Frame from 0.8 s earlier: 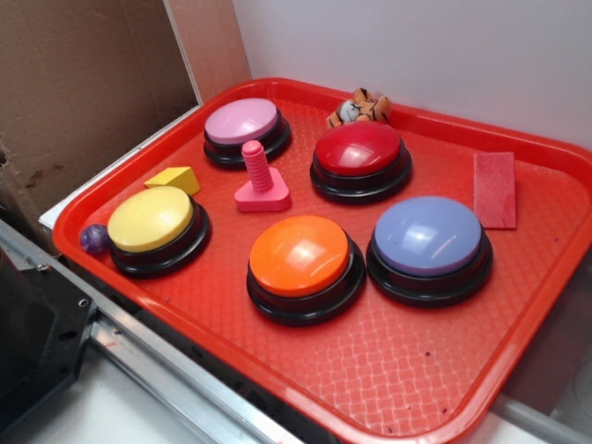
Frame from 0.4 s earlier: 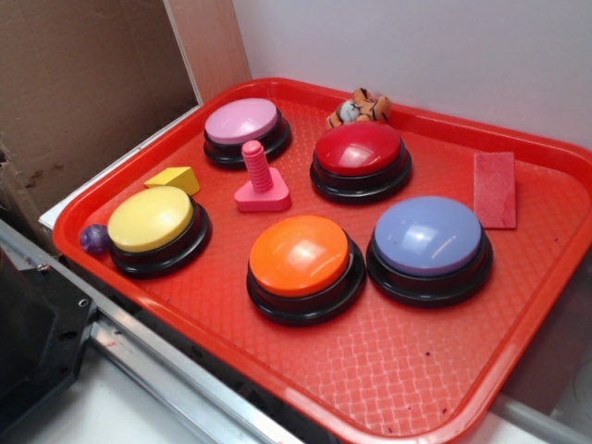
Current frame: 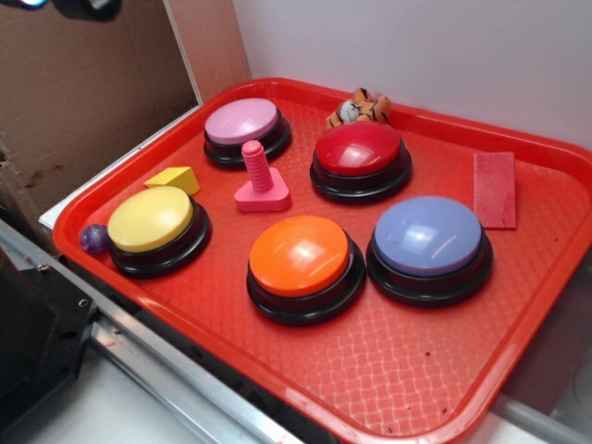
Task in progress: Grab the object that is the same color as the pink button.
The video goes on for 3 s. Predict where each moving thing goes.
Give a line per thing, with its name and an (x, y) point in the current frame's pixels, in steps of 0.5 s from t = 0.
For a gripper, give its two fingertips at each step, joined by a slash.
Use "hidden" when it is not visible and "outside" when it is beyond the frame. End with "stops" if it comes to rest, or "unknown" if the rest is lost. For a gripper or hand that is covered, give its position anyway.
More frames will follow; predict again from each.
pink toy screw: (262, 181) (262, 181) (262, 181) (260, 178) (249, 160) (238, 143) (231, 132)
robot's right gripper: (43, 3)/(100, 10) (131, 49)/(189, 55) (196, 107)/(257, 117) (227, 149)/(287, 161) (237, 167)/(287, 179) (239, 175)/(272, 182) (203, 79)/(240, 75)

